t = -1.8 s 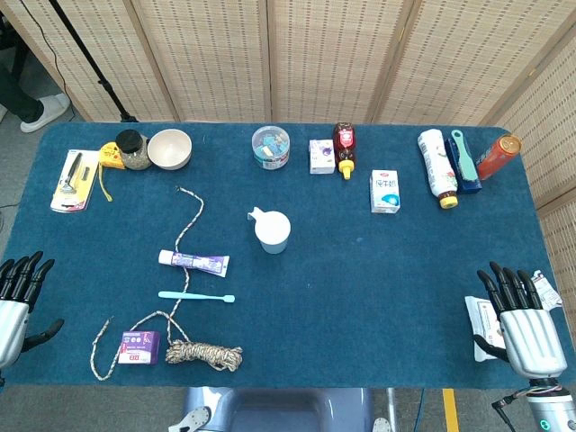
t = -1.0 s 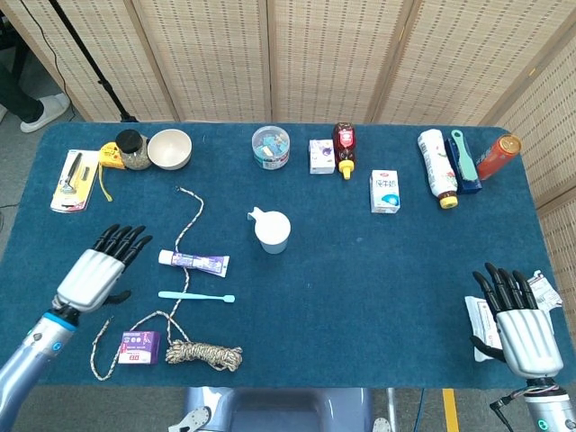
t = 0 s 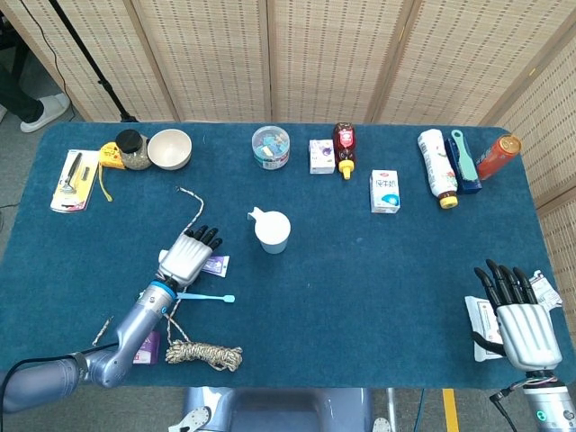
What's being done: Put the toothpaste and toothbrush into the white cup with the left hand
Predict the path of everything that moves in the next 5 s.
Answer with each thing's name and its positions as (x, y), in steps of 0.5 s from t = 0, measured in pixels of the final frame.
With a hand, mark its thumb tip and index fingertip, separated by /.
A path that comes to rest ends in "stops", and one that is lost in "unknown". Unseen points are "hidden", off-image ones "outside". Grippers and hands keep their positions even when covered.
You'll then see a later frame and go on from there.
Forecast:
purple and white toothpaste tube: (194, 262) (193, 263) (190, 254) (196, 243) (239, 235) (266, 229) stops
left robot hand: (200, 270)/(220, 241) (198, 269)/(217, 247) (185, 262)/(200, 236) (181, 257)/(195, 230) (225, 250)/(239, 221) (256, 243)/(265, 216) (258, 242)/(267, 216) (265, 239)/(272, 213) (257, 246)/(275, 193) (185, 274)/(195, 238) (188, 293)/(195, 269)
right robot hand: (473, 334)/(477, 268) (472, 334)/(474, 269) (470, 336)/(471, 271) (467, 337)/(467, 272) (470, 335)/(470, 270) (472, 333)/(473, 267) (471, 334)/(471, 268) (469, 334)/(469, 269) stops

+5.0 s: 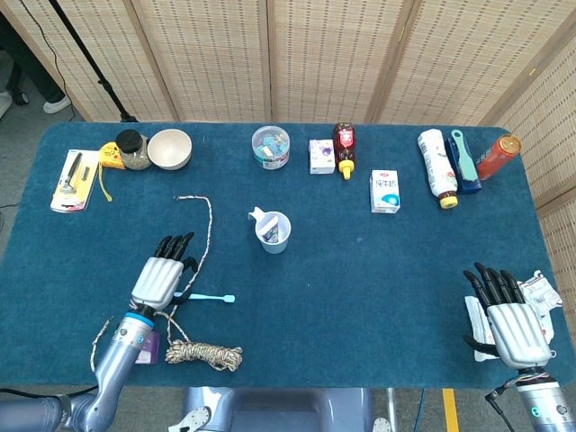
light blue toothbrush: (196, 296) (196, 296) (197, 295) (197, 294) (195, 290) (193, 283) (191, 272) (206, 254) (229, 235) (249, 223) (261, 221)
left robot hand: (188, 293)/(195, 269) (193, 304)/(201, 281) (197, 302)/(204, 284) (201, 299)/(206, 288) (200, 294)/(203, 286) (196, 288)/(199, 281) (195, 279)/(198, 271) (206, 261)/(209, 253) (227, 241)/(231, 231) (247, 228)/(251, 216) (261, 224)/(263, 211)

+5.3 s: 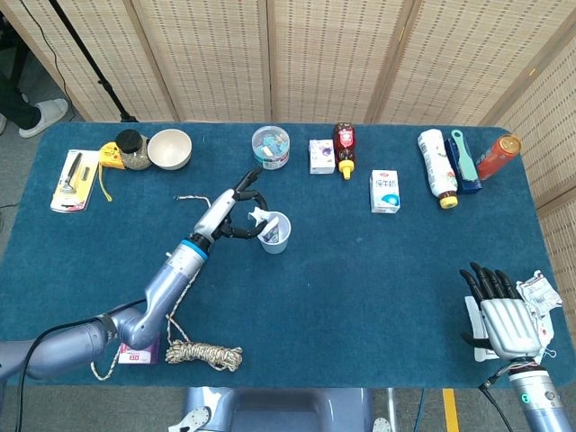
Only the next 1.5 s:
light blue toothbrush: (263, 220) (273, 216) (283, 220) (283, 220)
left robot hand: (265, 222)/(265, 210) (264, 226)/(270, 186) (223, 238)/(225, 183) (120, 267)/(117, 212)

